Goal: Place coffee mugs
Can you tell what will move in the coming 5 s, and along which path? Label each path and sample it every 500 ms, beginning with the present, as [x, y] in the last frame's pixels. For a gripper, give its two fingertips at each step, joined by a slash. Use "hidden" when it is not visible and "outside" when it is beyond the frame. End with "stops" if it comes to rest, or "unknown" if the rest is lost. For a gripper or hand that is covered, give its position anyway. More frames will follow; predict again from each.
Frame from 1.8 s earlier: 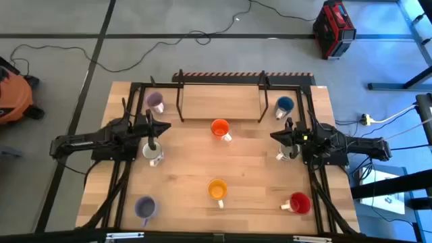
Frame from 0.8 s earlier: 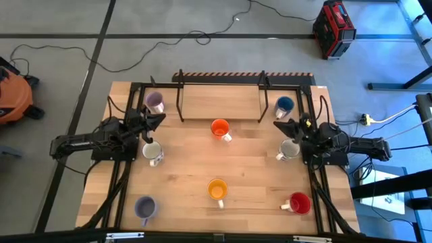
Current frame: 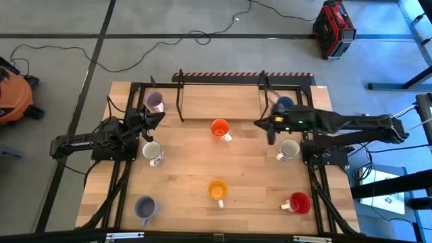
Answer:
orange and white mug: [221, 130] [221, 130] [221, 130] [221, 130] [220, 129] [222, 125] [230, 111] [235, 96] [244, 89] [248, 86] [242, 87]
robot's right gripper: [253, 124]/[253, 124] [237, 133]/[238, 132] [229, 141]/[235, 133] [224, 143]/[229, 135] [226, 139]/[227, 137] [229, 132]/[230, 131] [236, 121]/[237, 120] [239, 107]/[240, 106] [244, 101]/[245, 100] [246, 96]/[248, 96] [241, 98]/[242, 98]

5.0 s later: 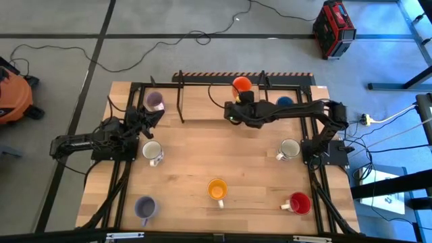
orange and white mug: [242, 87] [212, 90] [204, 88] [196, 86] stops
robot's left gripper: [164, 111]/[165, 112] [165, 112]/[165, 112] [165, 111]/[165, 113] [165, 111]/[166, 113] [165, 112]/[166, 114] [165, 112]/[166, 114] [165, 112]/[166, 114] [165, 112]/[166, 114] [170, 121]/[170, 124] [172, 129]/[170, 135] [182, 142]/[179, 149]
robot's right gripper: [241, 98]/[242, 98] [216, 100]/[217, 100] [204, 95]/[206, 95] [200, 94]/[202, 93] [199, 94]/[200, 93] [195, 94]/[201, 91] [190, 100]/[196, 96] [196, 103]/[201, 97] [205, 151]/[207, 142] [220, 187]/[223, 177] [230, 217]/[234, 206]

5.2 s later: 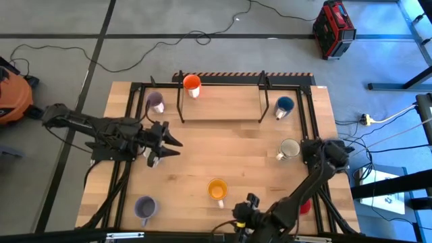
yellow and white mug: [217, 191] [217, 189] [216, 187] [215, 186] [215, 185] [209, 170] [198, 134] [195, 117] [191, 106] stops
robot's left gripper: [182, 147]/[180, 154] [180, 154]/[178, 161] [179, 154]/[178, 160] [179, 154]/[178, 160] [179, 155]/[177, 161] [172, 155]/[169, 162] [167, 145]/[164, 153] [167, 139]/[165, 147] stops
robot's right gripper: [228, 221]/[232, 211] [219, 208]/[225, 201] [217, 203]/[222, 198] [218, 198]/[219, 197] [218, 198]/[219, 197] [210, 181]/[211, 180] [200, 146]/[202, 145] [196, 123]/[197, 122] [194, 117]/[195, 116] stops

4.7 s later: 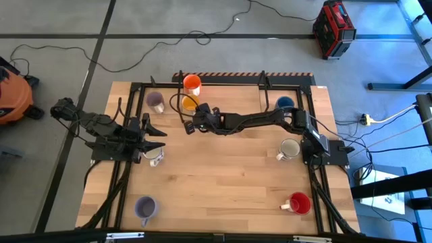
plain white mug: [288, 150] [288, 150] [288, 150] [288, 150] [288, 150] [288, 150] [288, 150] [289, 150] [288, 150] [287, 150] [268, 152]
robot's left gripper: [167, 136]/[166, 144] [167, 136]/[166, 144] [167, 136]/[166, 144] [167, 136]/[166, 144] [172, 140]/[171, 148] [178, 141]/[178, 148] [178, 139]/[178, 146] [178, 139]/[178, 146] stops
robot's right gripper: [193, 116]/[194, 115] [192, 115]/[194, 114] [190, 114]/[197, 111] [200, 120]/[207, 116] [231, 148]/[239, 144] [266, 174]/[274, 173] [272, 167]/[281, 166] [271, 160]/[280, 160] [269, 154]/[277, 154] [271, 152]/[272, 152] [262, 154]/[262, 154]

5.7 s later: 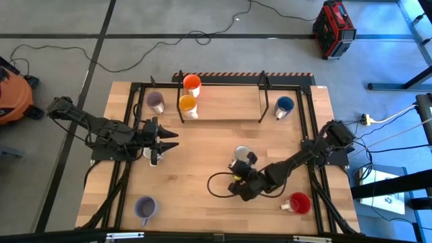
plain white mug: [242, 156] [234, 159] [226, 161] [223, 163] [222, 162] [222, 161] [221, 159] stops
robot's right gripper: [229, 168]/[229, 168] [219, 173]/[219, 173] [217, 177]/[217, 177] [218, 179]/[218, 176] [224, 184]/[226, 177] [231, 177]/[235, 171] [231, 164]/[235, 159] [233, 155]/[238, 149] [234, 175]/[238, 169] [229, 181]/[234, 173] [220, 177]/[226, 170]

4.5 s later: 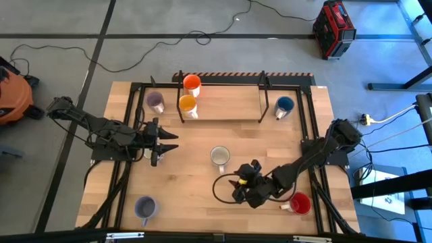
plain white mug: [220, 157] [220, 157] [219, 155] [219, 154] [220, 152] [220, 153] [219, 152] [218, 150] [217, 132] [215, 107] [213, 90]
robot's right gripper: [229, 181]/[234, 173] [220, 177]/[226, 170] [218, 170]/[224, 165] [220, 166]/[226, 162] [221, 164]/[224, 162] [222, 164]/[223, 163] [223, 164]/[224, 163] [222, 162]/[224, 161] [218, 144]/[220, 143] [218, 117]/[220, 116] [215, 98]/[216, 98]

